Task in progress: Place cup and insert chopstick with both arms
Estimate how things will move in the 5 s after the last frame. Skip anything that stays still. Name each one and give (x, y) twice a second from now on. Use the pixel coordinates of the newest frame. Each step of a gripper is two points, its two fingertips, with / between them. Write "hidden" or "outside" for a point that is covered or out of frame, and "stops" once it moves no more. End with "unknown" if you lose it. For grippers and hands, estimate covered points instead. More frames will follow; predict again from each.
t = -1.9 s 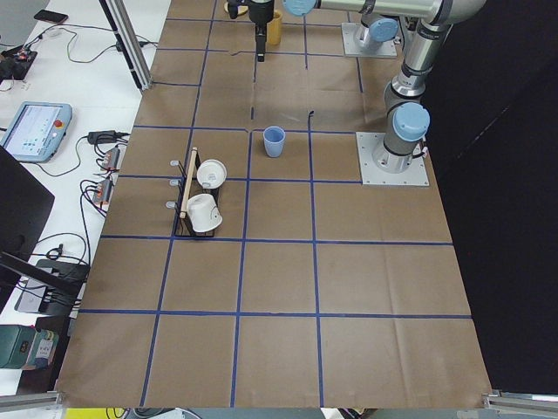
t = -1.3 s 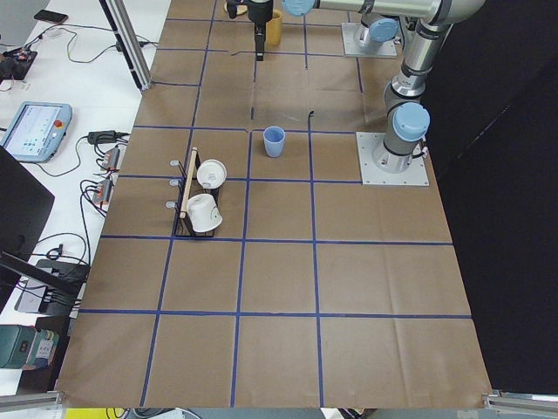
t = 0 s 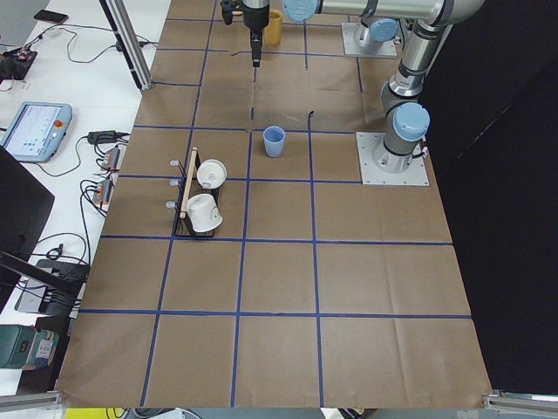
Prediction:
light blue cup: (274, 142) (274, 142) (274, 142) (274, 142) (274, 142) (274, 142) (274, 143) (271, 140) (265, 117) (258, 89) (254, 75)
robot's left gripper: (256, 67)/(257, 49) (257, 78)/(257, 59) (271, 105)/(270, 86) (276, 130)/(274, 111) (276, 146)/(274, 128) (277, 155)/(274, 137) (277, 154)/(276, 144) (274, 146)/(274, 145) (261, 118)/(261, 117) (253, 86)/(253, 85) (258, 78)/(258, 77)
robot's right gripper: outside outside outside outside (259, 6)/outside (261, 9)/outside (260, 11)/(258, 1) (260, 10)/(259, 5) (260, 9)/(259, 6) (259, 7)/(259, 6) (258, 4)/(257, 3)

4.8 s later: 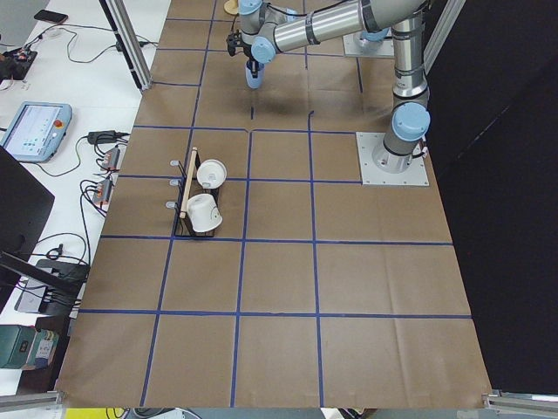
pink chopstick: hidden hidden hidden hidden hidden hidden hidden (250, 39) (249, 47) (249, 57) (249, 58)
robot's left gripper: (256, 79)/(256, 78) (257, 80)/(257, 77) (250, 73)/(249, 58) (247, 55)/(247, 37) (251, 57)/(250, 39) (259, 60)/(259, 42) (261, 59)/(260, 41) stops
robot's right gripper: (259, 6)/(258, 5) (257, 1)/outside outside outside outside outside (245, 1)/outside (242, 16)/(242, 15) (241, 24)/(241, 23) (241, 34)/(241, 32) (242, 35)/(242, 27)

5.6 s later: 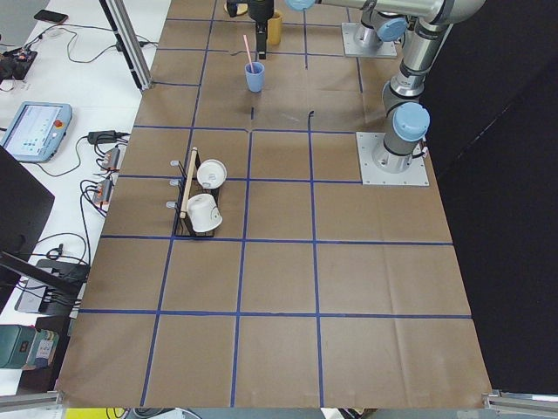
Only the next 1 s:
robot's right gripper: (252, 13)/(252, 1) outside outside

